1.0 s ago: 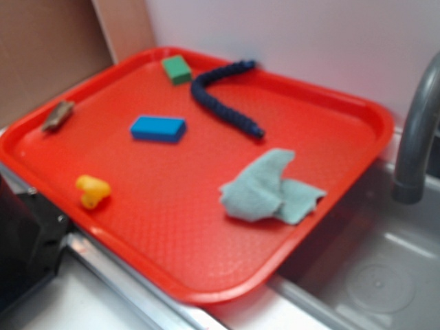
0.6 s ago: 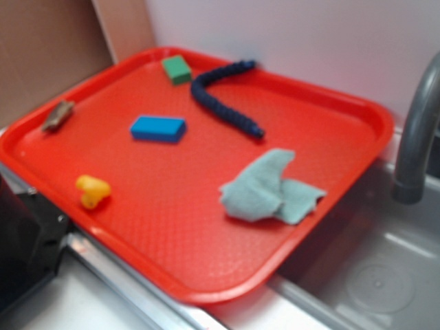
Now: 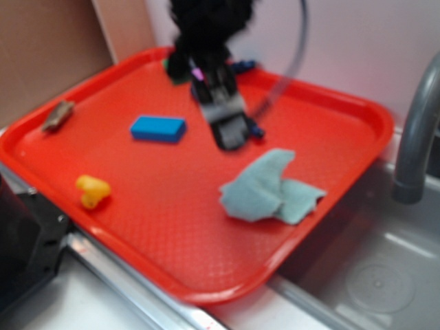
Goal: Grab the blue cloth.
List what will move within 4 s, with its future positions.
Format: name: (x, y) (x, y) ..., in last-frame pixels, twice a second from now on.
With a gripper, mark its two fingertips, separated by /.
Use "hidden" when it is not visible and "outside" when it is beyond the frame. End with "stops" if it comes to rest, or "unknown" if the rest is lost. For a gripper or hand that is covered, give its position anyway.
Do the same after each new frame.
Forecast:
light blue cloth: (268, 190) (272, 198) (269, 196) (271, 199) (272, 200) (273, 198) (282, 191) (291, 183) (300, 175)
black robot gripper: (228, 146)/(223, 96) (234, 248)/(253, 186) (230, 237)/(243, 184) (226, 229)/(238, 174) (227, 231)/(239, 177) (231, 234)/(244, 181) (247, 228)/(259, 178) (263, 222)/(274, 175) (278, 217)/(289, 172)

